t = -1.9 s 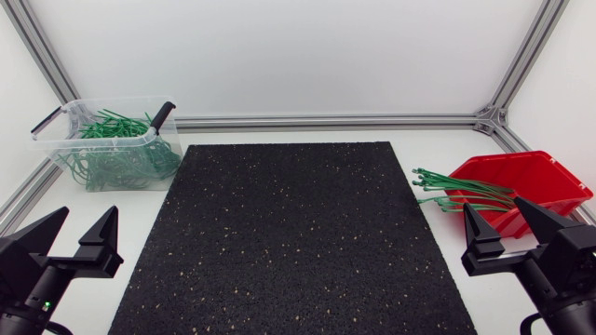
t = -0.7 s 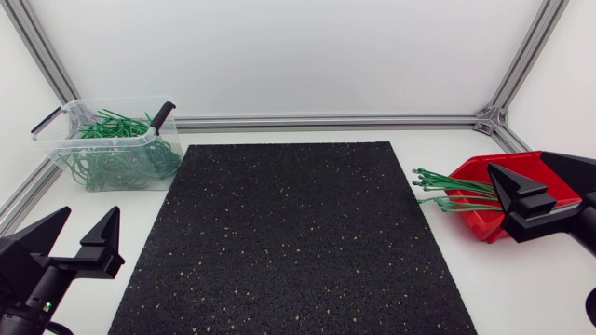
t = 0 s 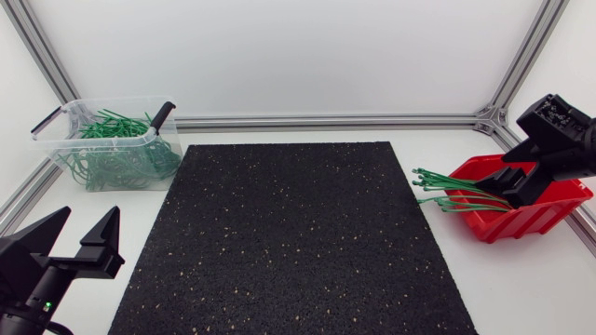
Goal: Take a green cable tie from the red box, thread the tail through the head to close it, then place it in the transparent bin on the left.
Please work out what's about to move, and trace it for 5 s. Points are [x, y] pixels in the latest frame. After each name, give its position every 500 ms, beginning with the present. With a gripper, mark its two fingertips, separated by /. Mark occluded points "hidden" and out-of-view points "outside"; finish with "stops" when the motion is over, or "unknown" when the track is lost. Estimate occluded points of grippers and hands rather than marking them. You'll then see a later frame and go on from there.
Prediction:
green cable tie: [481, 203] [481, 203] [481, 203] [481, 203] [481, 203] [487, 201] [503, 196] [520, 172] [494, 205] [440, 240] [397, 245]
robot's left gripper: [72, 208]/[124, 209] [72, 208]/[124, 209] [72, 208]/[124, 209] [72, 208]/[124, 209] [72, 209]/[124, 209] [72, 209]/[124, 209] [72, 209]/[124, 209] [74, 209]/[125, 209] [74, 209]/[125, 209] [74, 209]/[125, 209] [103, 203]/[144, 204]
robot's right gripper: [471, 187]/[501, 159] [468, 228]/[480, 194] [459, 236]/[467, 209] [455, 226]/[460, 209] [455, 218]/[458, 209] [457, 212]/[457, 211] [477, 187]/[477, 187] [502, 136]/[502, 136] [459, 147]/[459, 147] [400, 180]/[400, 180] [355, 191]/[355, 191]

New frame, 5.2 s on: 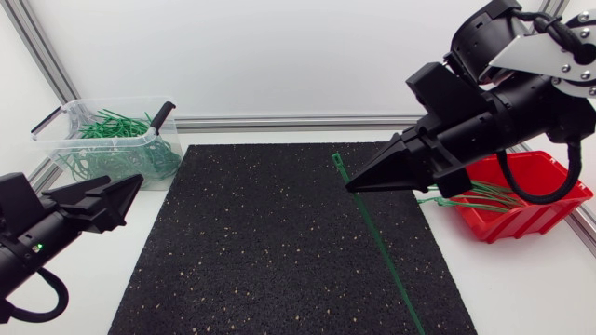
green cable tie: [381, 246] [351, 247] [333, 248] [324, 244] [324, 241] [324, 241] [324, 241] [321, 243] [308, 237] [281, 219] [266, 216]
robot's left gripper: [112, 179]/[146, 177] [175, 166]/[194, 172] [240, 160]/[253, 166] [288, 161]/[304, 166] [297, 163]/[308, 164] [304, 169]/[311, 170] [306, 167]/[309, 168] [307, 164]/[307, 164] [303, 160]/[303, 160] [267, 123]/[267, 123] [260, 137]/[261, 137]
robot's right gripper: [344, 190]/[344, 190] [317, 187]/[317, 187] [300, 191]/[300, 191] [297, 181]/[297, 181] [300, 176]/[300, 176] [300, 176]/[300, 176] [300, 176]/[300, 176] [299, 180]/[299, 180] [292, 183]/[292, 182] [300, 187]/[307, 162] [316, 178]/[332, 141]

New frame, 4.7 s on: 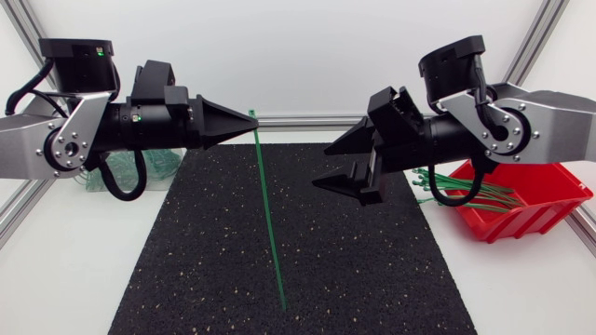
green cable tie: [268, 210] [264, 219] [258, 228] [252, 231] [250, 228] [248, 229] [248, 230] [251, 231] [253, 232] stops
robot's left gripper: [259, 125]/[259, 125] [259, 137]/[259, 137] [258, 142]/[258, 142] [254, 143]/[254, 143] [248, 137]/[248, 136] [249, 138]/[249, 138] [249, 139]/[249, 138] [253, 140]/[253, 140] stops
robot's right gripper: [308, 186]/[321, 153] [317, 179]/[330, 137] [307, 182]/[302, 136] [270, 216]/[253, 178] [262, 269]/[238, 243] [255, 295]/[243, 286] [250, 304]/[245, 302] [255, 306]/[252, 304] [258, 297]/[247, 289] [252, 292]/[247, 288] [249, 299]/[248, 298]

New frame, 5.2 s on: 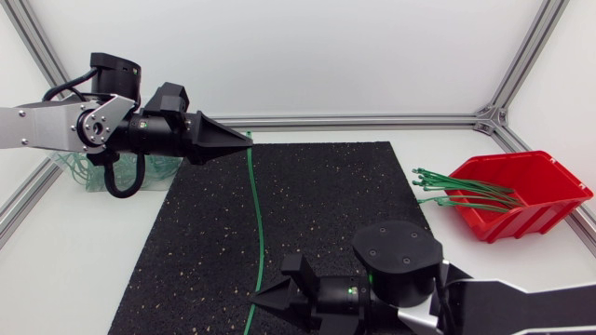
green cable tie: [257, 237] [264, 216] [272, 229] [273, 234] [273, 241] [276, 243] [281, 241] stops
robot's left gripper: [254, 146]/[254, 146] [266, 165]/[266, 165] [279, 176]/[279, 176] [268, 179]/[268, 179] [269, 195]/[269, 195] [274, 193]/[274, 193] stops
robot's right gripper: [250, 299]/[249, 298] [246, 253]/[246, 253] [261, 251]/[261, 251] [251, 255]/[251, 255] [242, 216]/[242, 216] [249, 227]/[249, 227] [259, 214]/[259, 214] [261, 212]/[261, 212] [261, 210]/[261, 210] [261, 212]/[261, 212] [263, 218]/[263, 218]

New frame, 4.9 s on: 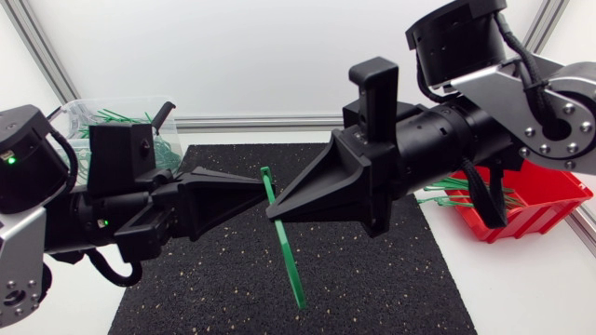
green cable tie: [284, 238] [284, 238] [283, 240] [283, 242] [283, 243] [283, 244] [283, 252] [286, 261] [285, 252] [287, 256] [291, 258]
robot's left gripper: [276, 190]/[276, 191] [275, 190]/[275, 190] [276, 192]/[276, 192] [275, 192]/[275, 192] [275, 191]/[275, 192] [276, 194]/[276, 194] [279, 207]/[279, 207] [282, 222]/[282, 223] [276, 207]/[277, 207] [279, 220]/[279, 221] [288, 229]/[288, 229]
robot's right gripper: [263, 217]/[263, 217] [262, 216]/[262, 216] [261, 214]/[261, 214] [263, 212]/[263, 212] [260, 222]/[260, 222] [258, 216]/[258, 216] [258, 219]/[258, 219] [262, 216]/[262, 216] [268, 201]/[275, 217] [288, 162]/[293, 182] [274, 200]/[279, 212]

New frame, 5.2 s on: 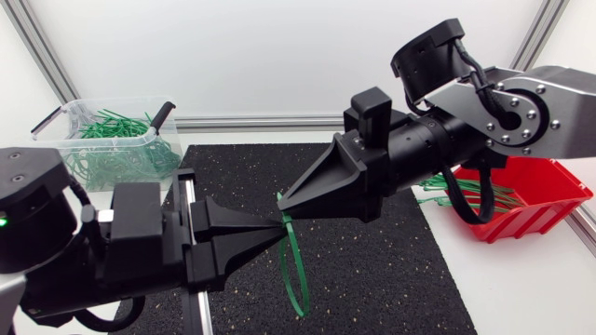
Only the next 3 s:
green cable tie: [293, 259] [300, 260] [207, 165] [114, 70] [107, 121] [112, 129] [112, 129]
robot's left gripper: [291, 231]/[291, 232] [297, 236]/[297, 236] [290, 231]/[291, 232] [125, 70]/[126, 70] [84, 101]/[96, 99] [34, 95]/[84, 90] [17, 146]/[81, 146]
robot's right gripper: [274, 208]/[278, 216] [278, 212]/[278, 213] [278, 201]/[281, 204] [285, 202]/[317, 208] [298, 215]/[332, 218] [371, 174]/[408, 175] [448, 190]/[500, 181]

